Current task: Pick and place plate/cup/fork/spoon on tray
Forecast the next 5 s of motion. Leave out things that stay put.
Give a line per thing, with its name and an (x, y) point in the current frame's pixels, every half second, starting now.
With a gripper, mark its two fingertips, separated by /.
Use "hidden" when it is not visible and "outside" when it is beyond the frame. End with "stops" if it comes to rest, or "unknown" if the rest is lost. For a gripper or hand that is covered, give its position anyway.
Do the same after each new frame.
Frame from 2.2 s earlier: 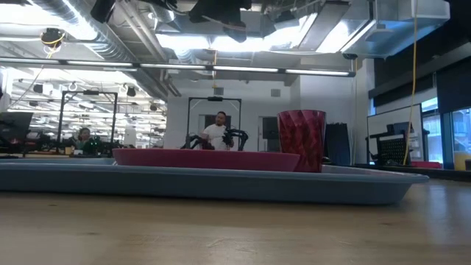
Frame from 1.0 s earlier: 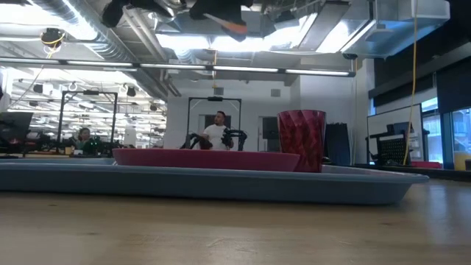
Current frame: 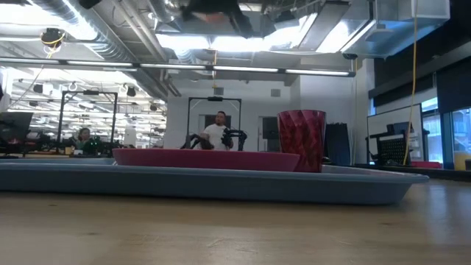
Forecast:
orange spoon: (210, 16) (155, 5) (132, 12) (120, 34) (110, 63) (99, 92) (101, 104) (103, 116) (98, 130) (88, 146) hidden
robot's left gripper: outside outside outside/(116, 3) (73, 30)/(65, 29) (70, 29)/(61, 28) stops
robot's right gripper: (184, 18)/(185, 18) (144, 12)/(145, 12) (133, 23)/(134, 24) (119, 35)/(119, 36) (107, 71)/(108, 71) (118, 94)/(118, 94) (117, 113)/(117, 113) (125, 126)/(126, 126) (116, 125)/(116, 125) (108, 144)/(109, 144) (105, 150)/(107, 153)

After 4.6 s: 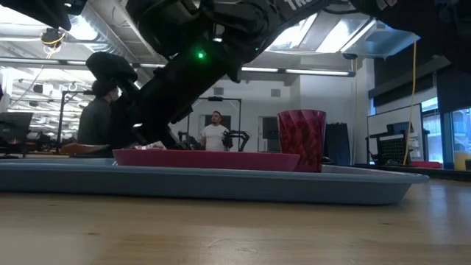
robot's left gripper: (68, 29)/(59, 27) (68, 29)/(59, 27) (68, 29)/(59, 27) (69, 29)/(60, 28) (67, 38)/(59, 37) (53, 46)/(53, 46) (31, 83)/(31, 83) (40, 78)/(40, 78) (54, 80)/(54, 80) (65, 83)/(64, 83) (67, 83)/(67, 83)
robot's right gripper: (108, 149)/(108, 149) (105, 149)/(108, 153) (106, 149)/(109, 153) (92, 107)/(96, 111) (135, 40)/(135, 40) (174, 34)/(174, 34) (241, 53)/(241, 53) (252, 48)/(252, 48) (266, 25)/(266, 25) outside outside

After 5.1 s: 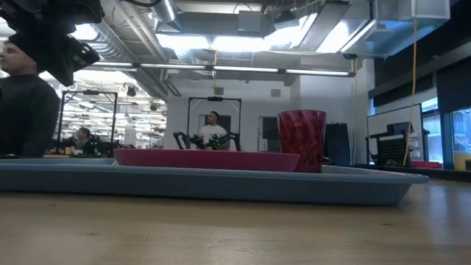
robot's left gripper: (67, 83)/(67, 83) (69, 107)/(69, 107) (64, 133)/(64, 133) (55, 146)/(55, 146) (56, 146)/(56, 146) (58, 142)/(58, 142) (77, 94)/(77, 94) (95, 36)/(95, 36) (95, 19)/(95, 19) (100, 22)/(100, 22) (100, 22)/(100, 22)
robot's right gripper: outside (297, 46)/(297, 46) (326, 112)/(326, 112) (338, 167)/(338, 167) (329, 177)/(329, 177) (317, 164)/(317, 164) (281, 59)/(281, 60) (319, 8)/(319, 8) (345, 10)/(345, 10) (363, 20)/(363, 20) (372, 40)/(372, 40)

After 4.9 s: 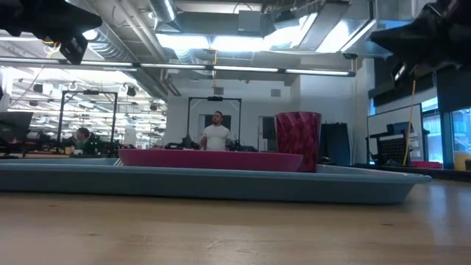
robot's left gripper: (100, 22)/(100, 22) (108, 40)/(108, 40) (113, 56)/(113, 56) (108, 53)/(108, 53) (113, 57)/(113, 57) stops
robot's right gripper: (371, 36)/(371, 36) (373, 44)/(373, 44) (377, 48)/(376, 49) (377, 53)/(376, 55) stops

